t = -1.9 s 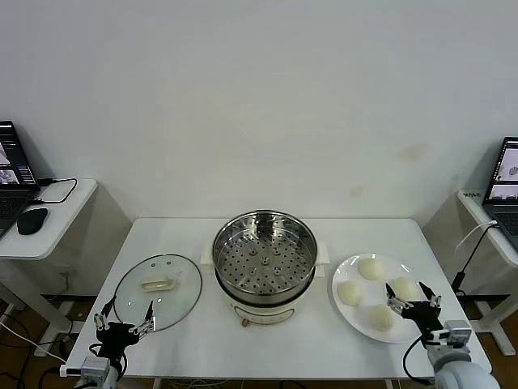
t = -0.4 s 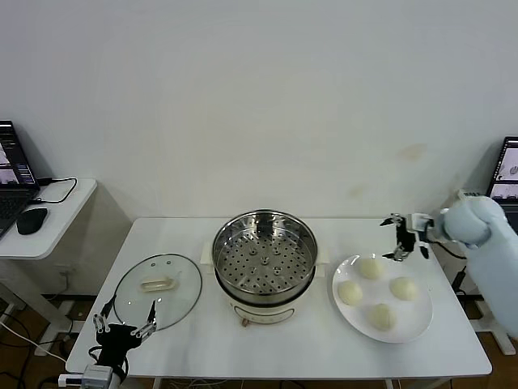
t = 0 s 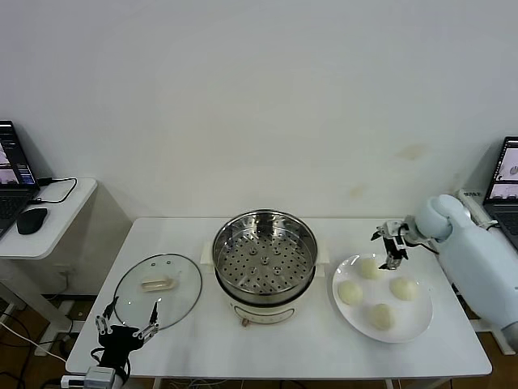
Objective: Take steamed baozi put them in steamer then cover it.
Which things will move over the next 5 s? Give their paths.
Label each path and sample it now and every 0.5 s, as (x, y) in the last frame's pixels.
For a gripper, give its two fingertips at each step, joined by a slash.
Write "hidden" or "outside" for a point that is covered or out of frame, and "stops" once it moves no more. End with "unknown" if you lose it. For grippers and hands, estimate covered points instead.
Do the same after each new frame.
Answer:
white baozi: (371, 268) (371, 268) (371, 268) (370, 268) (373, 264) (356, 224) (308, 206) (271, 201) (261, 215) (257, 225) (258, 234)
robot's left gripper: (119, 298)/(157, 304) (121, 301)/(158, 307) (122, 303)/(159, 309) (123, 303)/(160, 309) (126, 302)/(163, 308) (124, 301)/(161, 307) (120, 297)/(159, 303) (119, 300)/(158, 306) (120, 301)/(159, 306) (124, 304)/(162, 310) (126, 306)/(164, 311)
robot's right gripper: (376, 247)/(382, 274) (375, 257)/(381, 283) (374, 257)/(379, 283) (374, 261)/(377, 281) (377, 251)/(379, 269) (346, 206)/(349, 224) (292, 184)/(299, 202) (260, 200)/(278, 212) (253, 216)/(273, 222) (248, 227)/(268, 232) (251, 235)/(270, 240)

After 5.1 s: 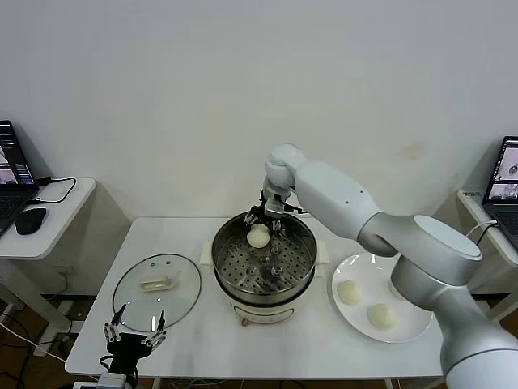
white baozi: (350, 293) (350, 293) (350, 293) (350, 293) (350, 293) (350, 293) (350, 293) (349, 293) (349, 293) (348, 279) (346, 256)
robot's left gripper: (127, 306)/(164, 311) (127, 305)/(165, 311) (131, 302)/(169, 308) (136, 298)/(174, 305) (135, 301)/(174, 308) (135, 307)/(173, 314) (137, 310)/(174, 317) (138, 311)/(174, 318) (139, 312)/(175, 318) (140, 312)/(176, 319) (143, 307)/(179, 314)
robot's right gripper: (251, 235)/(271, 240) (251, 227)/(278, 237) (273, 205)/(298, 224) (344, 209)/(357, 238) (373, 245)/(382, 275) (366, 266)/(373, 295) (356, 276)/(363, 304) (351, 281)/(356, 309) (350, 282)/(355, 310) (354, 284)/(357, 305) (362, 258)/(365, 279)

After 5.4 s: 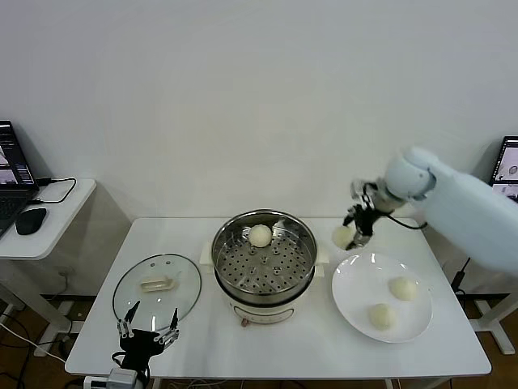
white baozi: (344, 237) (300, 218) (262, 229) (243, 249) (236, 257) stops
robot's left gripper: (140, 303)/(177, 310) (139, 297)/(177, 304) (138, 295)/(176, 302) (138, 295)/(176, 301) (140, 296)/(177, 302) (140, 297)/(178, 303) (141, 297)/(179, 304) (144, 300)/(181, 307) (147, 304)/(183, 311) (151, 304)/(186, 312) (153, 305)/(188, 313)
robot's right gripper: (339, 223)/(342, 244) (295, 208)/(299, 230) (258, 225)/(263, 246) (241, 245)/(246, 265) (237, 251)/(241, 271) (239, 239)/(245, 266) (285, 214)/(293, 243) (359, 228)/(368, 258) (384, 268)/(395, 297) (385, 292)/(395, 322) (379, 301)/(389, 330)

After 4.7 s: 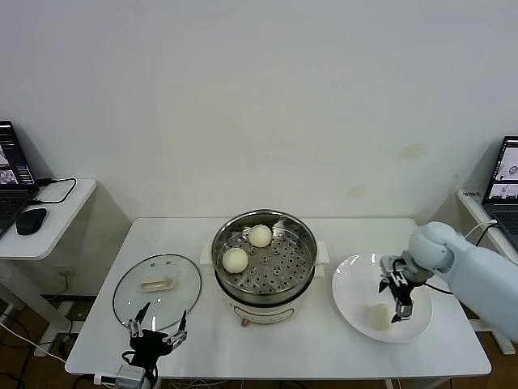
white baozi: (381, 316) (381, 316) (381, 316) (382, 315) (381, 301) (356, 256) (299, 219) (274, 234) (268, 252) (262, 270) (260, 275)
robot's left gripper: (151, 304)/(186, 312) (155, 305)/(190, 313) (156, 306)/(190, 313) (158, 306)/(192, 313) (162, 304)/(196, 312) (155, 299)/(190, 306) (151, 297)/(187, 303) (148, 295)/(186, 302) (147, 296)/(185, 303) (150, 297)/(187, 303) (152, 298)/(188, 304)
robot's right gripper: (382, 296)/(393, 326) (379, 303)/(390, 332) (381, 306)/(391, 335) (380, 307)/(388, 330) (384, 298)/(391, 318) (350, 237)/(357, 257) (290, 214)/(303, 233) (263, 235)/(285, 246) (256, 256)/(279, 259) (252, 275)/(275, 276) (248, 286)/(271, 285)

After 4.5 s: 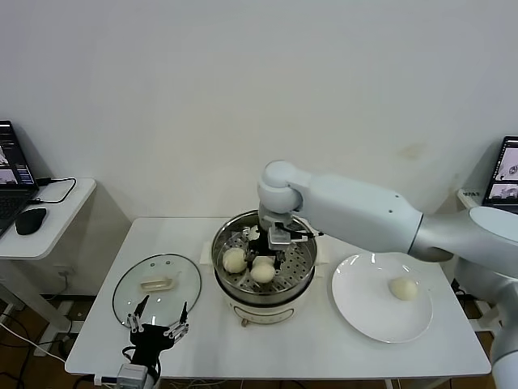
white baozi: (262, 270) (260, 275) (257, 280) stops
white baozi: (403, 289) (403, 289) (403, 289) (403, 289) (403, 289) (403, 289) (403, 289) (403, 289) (403, 289) (404, 281) (387, 256)
robot's left gripper: (150, 297)/(187, 303) (152, 298)/(188, 304) (152, 298)/(188, 305) (155, 296)/(191, 304) (157, 300)/(193, 309) (158, 306)/(193, 314) (157, 308)/(192, 316) (158, 309)/(193, 317) (159, 310)/(193, 318) (160, 309)/(194, 317) (159, 305)/(193, 314)
robot's right gripper: (252, 275)/(275, 276) (248, 286)/(271, 285) (246, 266)/(279, 270) (296, 218)/(321, 242) (370, 224)/(382, 253) (393, 252)/(403, 280) (401, 273)/(411, 300) (403, 279)/(413, 306) (400, 279)/(409, 305) (403, 280)/(408, 297) (392, 252)/(397, 270)

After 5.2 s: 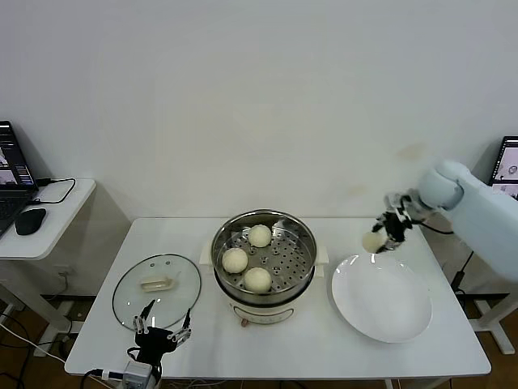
white baozi: (375, 241) (325, 228) (297, 232) (287, 246) (289, 251) stops
robot's left gripper: (156, 302)/(191, 311) (150, 296)/(186, 304) (148, 294)/(184, 301) (150, 294)/(186, 302) (153, 296)/(188, 304) (153, 296)/(188, 303) (146, 286)/(183, 290) (134, 274)/(171, 277) (129, 264)/(162, 275) (141, 265)/(154, 283) (146, 269)/(153, 289)
robot's right gripper: (373, 236)/(378, 254) (322, 215)/(328, 233) (293, 228)/(299, 245) (288, 243)/(294, 259) (289, 243)/(296, 265) (293, 219)/(299, 246) (312, 176)/(300, 204) (366, 186)/(339, 201) (414, 243)/(383, 246) (431, 268)/(399, 268) (438, 277)/(405, 276)

